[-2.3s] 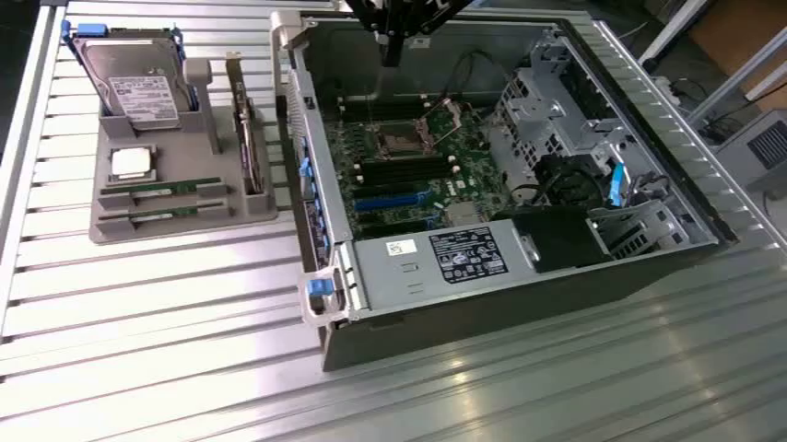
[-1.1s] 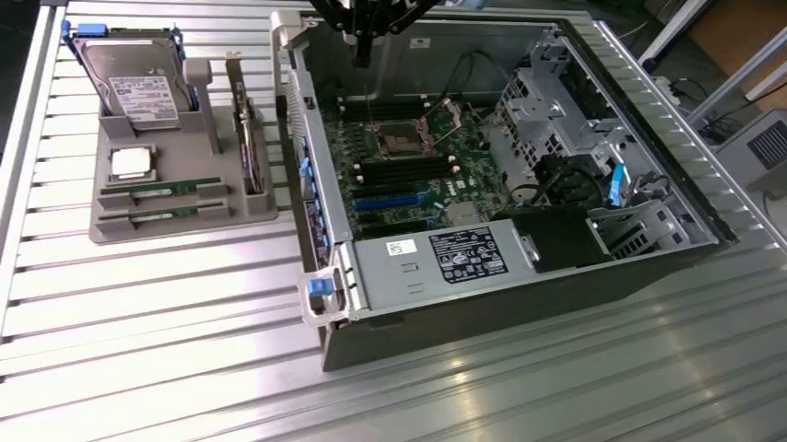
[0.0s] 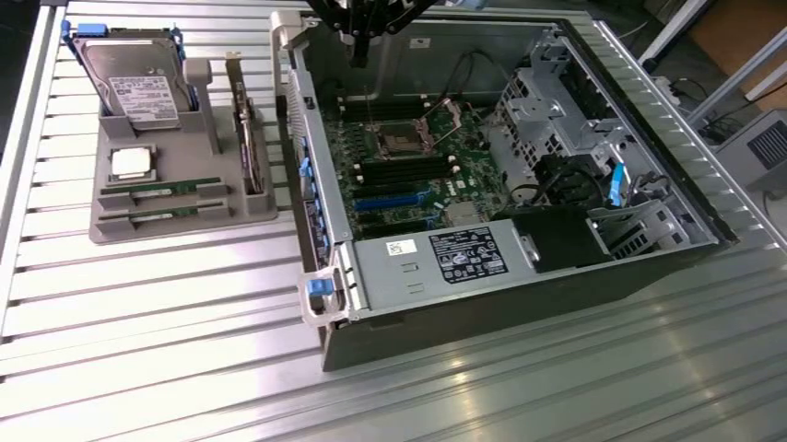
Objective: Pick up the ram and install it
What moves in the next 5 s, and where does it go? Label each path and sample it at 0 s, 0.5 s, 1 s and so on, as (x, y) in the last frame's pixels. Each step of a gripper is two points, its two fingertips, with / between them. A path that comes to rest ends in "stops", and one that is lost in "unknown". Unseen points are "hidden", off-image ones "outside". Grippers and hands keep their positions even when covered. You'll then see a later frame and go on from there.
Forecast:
black robot gripper: (354, 65)/(363, 65) (350, 65)/(359, 65) (345, 65)/(354, 65) (339, 65)/(347, 65) (332, 65)/(341, 65) (323, 65)/(332, 65) (314, 66)/(323, 66) (305, 66)/(314, 66) (296, 66)/(305, 66) (281, 67)/(289, 67) (266, 68)/(275, 68)

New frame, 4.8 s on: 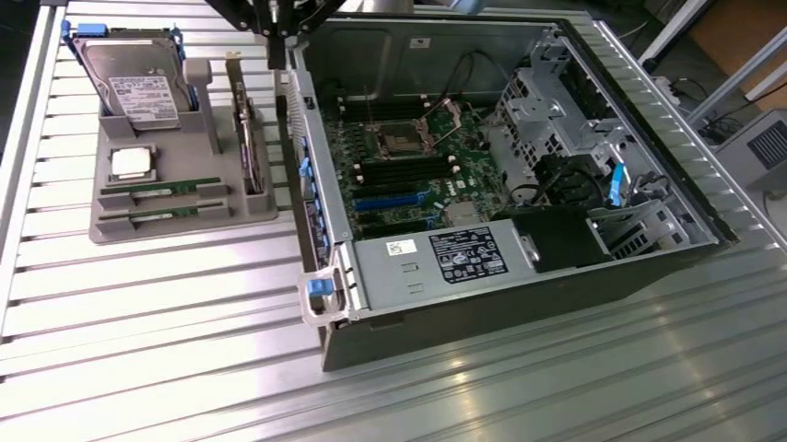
black robot gripper: (273, 68)/(282, 68) (256, 68)/(265, 68) (241, 68)/(250, 68) (229, 68)/(238, 68) (219, 69)/(228, 69) (210, 69)/(218, 69) (193, 69)/(202, 69) (171, 70)/(181, 70) (152, 70)/(162, 70) (137, 71)/(147, 70) (131, 71)/(141, 70)

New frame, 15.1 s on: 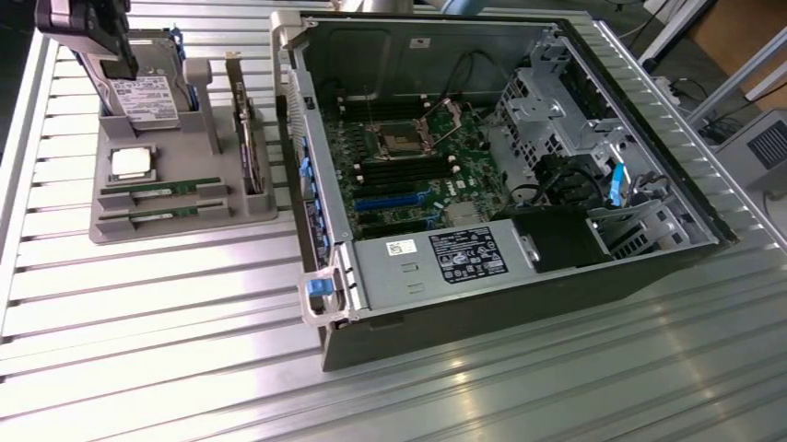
black robot gripper: (119, 77)/(122, 72) (120, 80)/(122, 75) (120, 83)/(122, 78) (120, 86)/(122, 81) (121, 89)/(122, 84) (123, 93)/(124, 88) (125, 97)/(126, 93) (127, 102)/(128, 97) (129, 106)/(130, 101) (131, 111)/(132, 106) (134, 115)/(134, 110)

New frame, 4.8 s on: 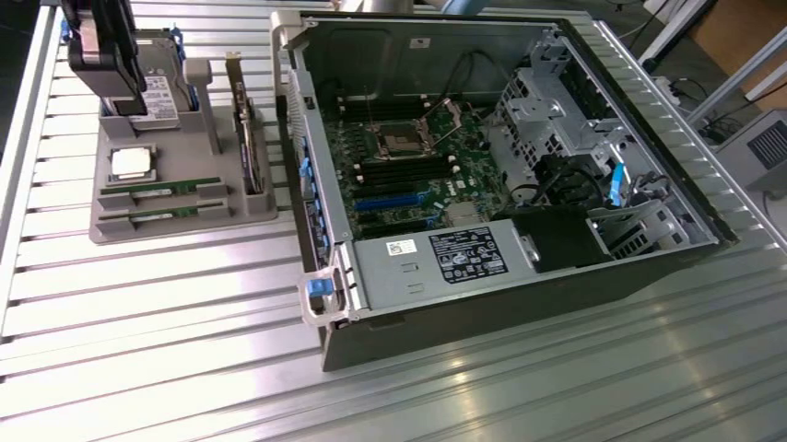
black robot gripper: (133, 114)/(133, 109) (135, 117)/(135, 112) (136, 119)/(136, 114) (138, 122)/(138, 117) (138, 123)/(138, 119) (140, 127)/(140, 122) (141, 130)/(141, 125) (143, 133)/(143, 128) (144, 137)/(144, 132) stops

